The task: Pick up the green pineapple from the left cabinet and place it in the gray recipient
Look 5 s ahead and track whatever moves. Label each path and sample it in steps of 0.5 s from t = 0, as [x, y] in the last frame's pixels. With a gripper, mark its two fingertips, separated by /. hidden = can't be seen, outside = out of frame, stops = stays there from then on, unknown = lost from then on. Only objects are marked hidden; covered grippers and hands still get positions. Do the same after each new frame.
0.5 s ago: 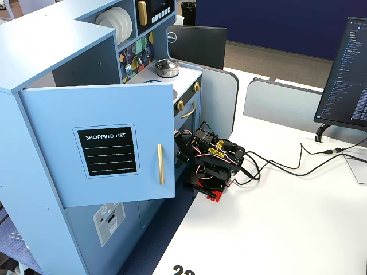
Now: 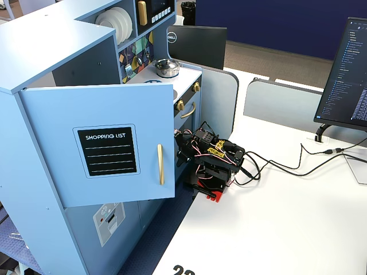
black robot gripper: [177, 167]/[174, 165] [170, 167]/[167, 163] [163, 166]/[161, 160] [147, 159]/[146, 147] [136, 152]/[136, 140] [128, 147]/[129, 140] [134, 144]/[134, 138] [134, 127]/[135, 122] [132, 107]/[134, 102] [134, 94]/[136, 89] [148, 112]/[151, 101]

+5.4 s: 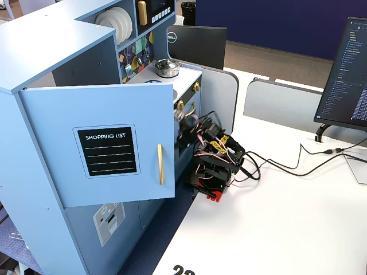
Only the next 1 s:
black robot gripper: [176, 150]/[173, 147] [177, 167]/[174, 164] [177, 167]/[174, 164]

